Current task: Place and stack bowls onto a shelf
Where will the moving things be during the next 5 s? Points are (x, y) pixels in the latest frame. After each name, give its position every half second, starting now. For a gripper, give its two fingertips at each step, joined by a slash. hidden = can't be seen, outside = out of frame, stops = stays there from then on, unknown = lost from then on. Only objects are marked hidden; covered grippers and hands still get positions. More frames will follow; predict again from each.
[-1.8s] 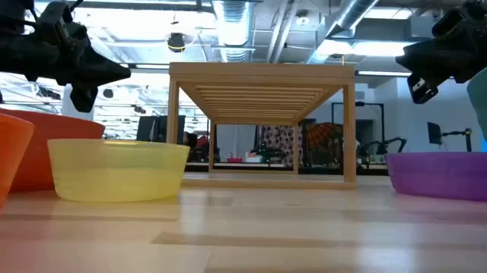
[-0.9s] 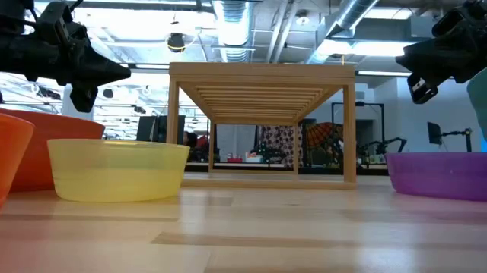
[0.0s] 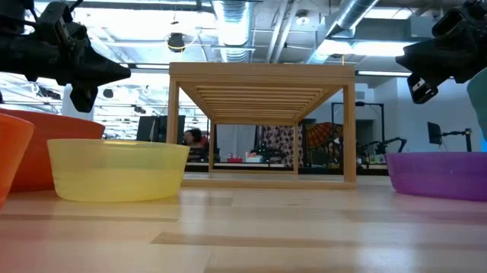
large orange bowl: (37, 150) (37, 150) (37, 150) (37, 150) (37, 150) (37, 150) (37, 150) (43, 123) (118, 42) (232, 22) hidden
robot's left gripper: (129, 74)/(129, 74) (129, 74)/(129, 74) (129, 74)/(129, 74) (134, 20)/(134, 19) (112, 65)/(118, 55) (64, 124)/(59, 115) (64, 147)/(52, 143) (55, 139)/(55, 139) (118, 12)/(118, 12) (229, 31)/(229, 31) (238, 85)/(238, 85)

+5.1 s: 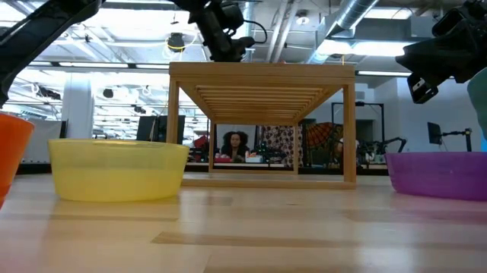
robot's left gripper: (239, 86)/(239, 86) (229, 89)/(233, 88) (233, 69)/(240, 65) (248, 62)/(248, 62) (240, 81)/(240, 81) (231, 84)/(231, 84) (230, 78)/(230, 78) (231, 22)/(231, 22) outside outside outside
robot's right gripper: (403, 56)/(396, 64) (403, 56)/(396, 64) (403, 56)/(396, 64) (403, 56)/(396, 64) (403, 56)/(396, 64) (403, 56)/(396, 64) (403, 56)/(396, 64) (403, 56)/(396, 64) (403, 55)/(396, 63) outside outside

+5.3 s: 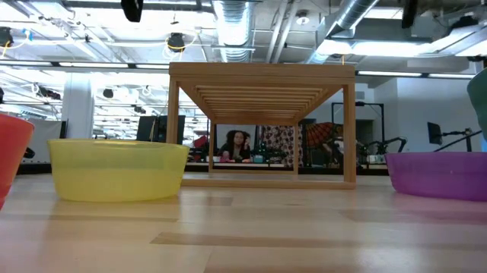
purple bowl: (449, 176) (449, 176) (449, 176) (445, 158) hidden (266, 55) (260, 63) (254, 72) stops
robot's right gripper: outside (417, 93)/(428, 109) (447, 157)/(456, 159) (445, 159)/(445, 160) (456, 19)/(455, 20) (289, 38)/(290, 38) (278, 81)/(279, 82) (273, 76)/(277, 78) (277, 59)/(290, 69) (371, 25)/(377, 41) outside

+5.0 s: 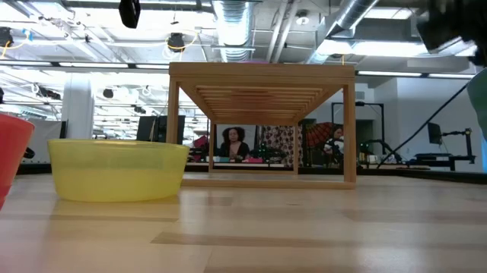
blue bowl: hidden hidden hidden (456, 80) (315, 5) (258, 27) (256, 49) (254, 57) (252, 70) stops
robot's right gripper: outside outside outside (482, 29)/(482, 30) outside (272, 31)/(271, 31) (272, 54)/(270, 54) (270, 53)/(265, 52) (287, 43)/(280, 45) (349, 14)/(347, 26) (348, 38)/(351, 58)

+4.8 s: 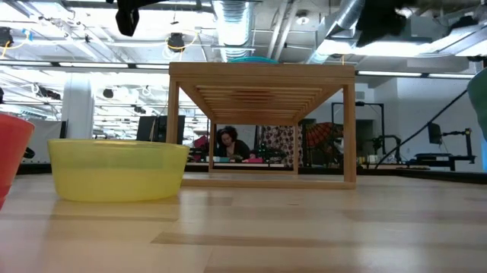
lime green bowl: hidden hidden hidden hidden hidden hidden (103, 15) (225, 24) (251, 41) (249, 59) (250, 64)
robot's left gripper: outside (156, 8)/(156, 5) (13, 79)/outside outside outside outside outside (240, 27)/(240, 27) (234, 49)/(234, 49) (237, 59)/(238, 57) (234, 43)/(239, 37)
robot's right gripper: (357, 32)/(359, 49) (339, 33)/(343, 55) (338, 37)/(342, 57) (343, 44)/(348, 63) (342, 45)/(347, 63) (343, 48)/(348, 66) (335, 39)/(340, 59) (332, 35)/(337, 56) stops

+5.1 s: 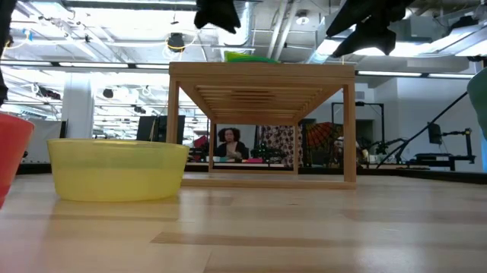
robot's left gripper: (236, 32)/(240, 27) (242, 33)/(242, 33) (249, 54)/(249, 54) (242, 32)/(242, 32) outside outside outside outside (191, 3)/(191, 3) outside outside
robot's right gripper: (329, 36)/(335, 56) (328, 37)/(334, 56) (327, 37)/(334, 56) (326, 37)/(334, 55) (324, 38)/(331, 55) (382, 19)/(380, 54) outside outside outside (397, 18)/(397, 19) (280, 20)/(280, 21)

